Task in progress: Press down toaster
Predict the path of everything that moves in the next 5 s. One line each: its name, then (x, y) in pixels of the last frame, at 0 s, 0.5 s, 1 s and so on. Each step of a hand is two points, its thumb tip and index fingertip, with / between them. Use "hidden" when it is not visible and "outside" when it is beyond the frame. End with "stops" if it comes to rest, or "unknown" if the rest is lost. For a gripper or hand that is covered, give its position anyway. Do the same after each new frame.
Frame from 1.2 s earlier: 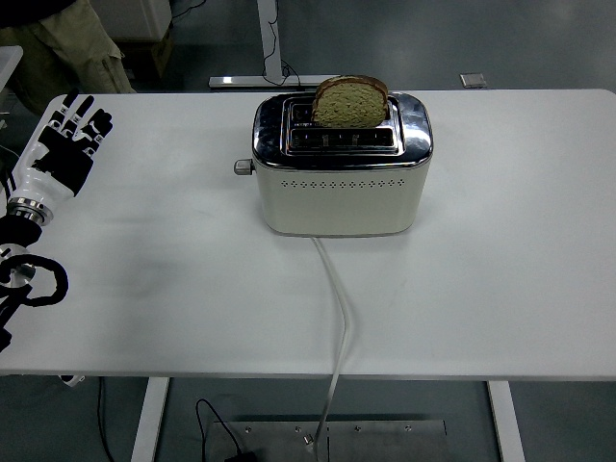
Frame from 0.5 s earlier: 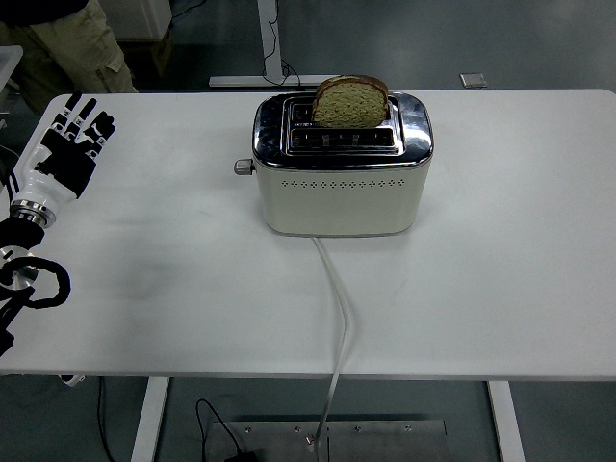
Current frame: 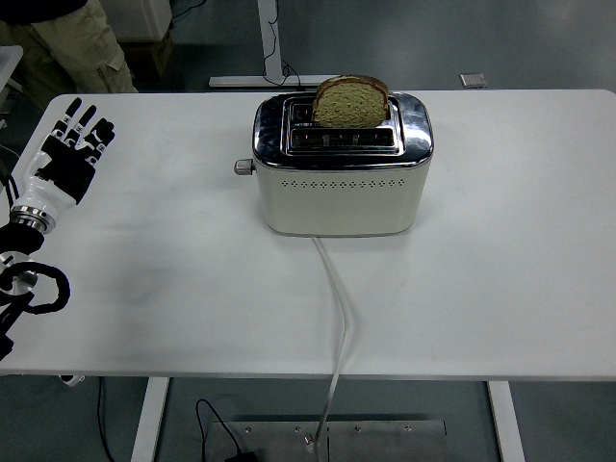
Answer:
silver toaster lever: (244, 167) (244, 167) (244, 167) (244, 167) (244, 167) (244, 167) (244, 167) (244, 167) (244, 169) (245, 175) (247, 181)
slice of bread: (350, 108) (350, 108) (350, 108) (350, 108) (350, 108) (350, 108) (350, 108) (350, 108) (350, 109) (350, 114) (351, 122)
black and white robot hand: (112, 124)/(79, 99) (115, 126)/(83, 99) (130, 105)/(96, 66) (173, 127)/(154, 58) (185, 187)/(199, 107) (182, 213)/(209, 133) (201, 225)/(236, 148) (205, 229)/(242, 152) (208, 233)/(245, 157) (212, 239)/(250, 164) (212, 248)/(248, 173)

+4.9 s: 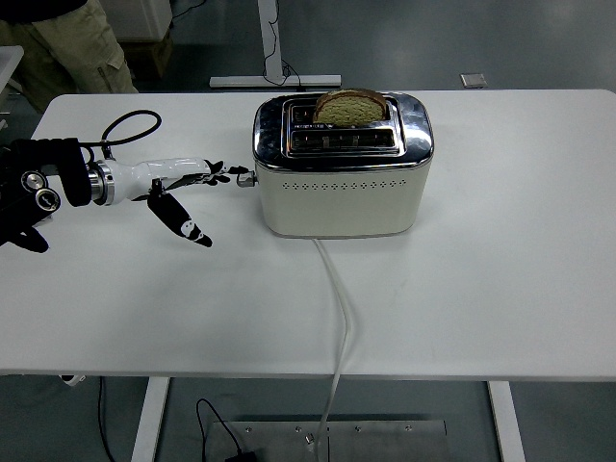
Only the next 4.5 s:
silver toaster lever: (246, 179) (250, 187) (251, 194) (245, 170) stops
slice of bread: (350, 120) (352, 127) (351, 132) (351, 107) stops
black and white robot hand: (211, 244)/(247, 170) (215, 256)/(250, 182) (213, 267)/(248, 193) (184, 258)/(216, 186) (159, 173)/(172, 93) (135, 95)/(124, 13) (95, 41)/(76, 2) (71, 33)/(40, 4) (76, 52)/(40, 20) (84, 63)/(49, 33)
human hand: outside outside outside outside outside outside outside (134, 20)/(132, 28) (122, 29)/(117, 37) (111, 38)/(103, 46)

